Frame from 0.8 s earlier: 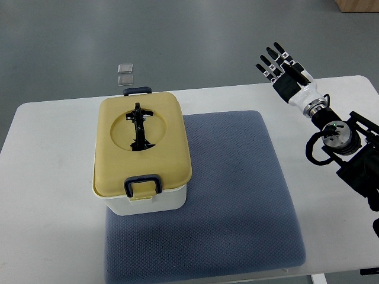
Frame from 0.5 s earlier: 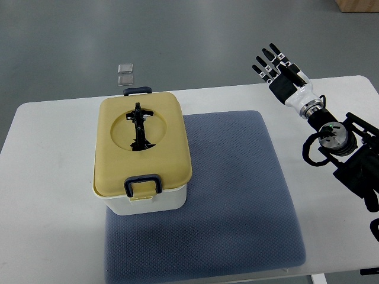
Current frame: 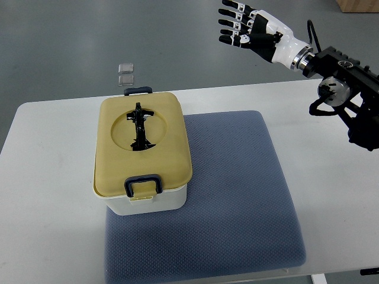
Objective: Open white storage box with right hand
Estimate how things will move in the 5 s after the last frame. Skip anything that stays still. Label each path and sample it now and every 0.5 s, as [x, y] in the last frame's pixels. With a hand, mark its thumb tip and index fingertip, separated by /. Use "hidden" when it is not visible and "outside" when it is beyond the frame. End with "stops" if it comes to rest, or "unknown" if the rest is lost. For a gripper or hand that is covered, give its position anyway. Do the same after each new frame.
yellow box lid with black handle: [142, 143] [142, 143] [142, 143] [142, 143] [137, 138] [168, 107] [242, 101] [255, 141] [244, 168] [242, 175] [243, 175]
white and black robot hand: [240, 40]/[223, 2] [201, 77]/[168, 42] [162, 114]/[113, 82] [147, 126]/[99, 97] [140, 117]/[115, 110] [174, 81]/[154, 79] [251, 76]/[233, 73] [266, 120]/[249, 116] [254, 153]/[231, 140] [272, 159]/[242, 125] [292, 92]/[272, 60]

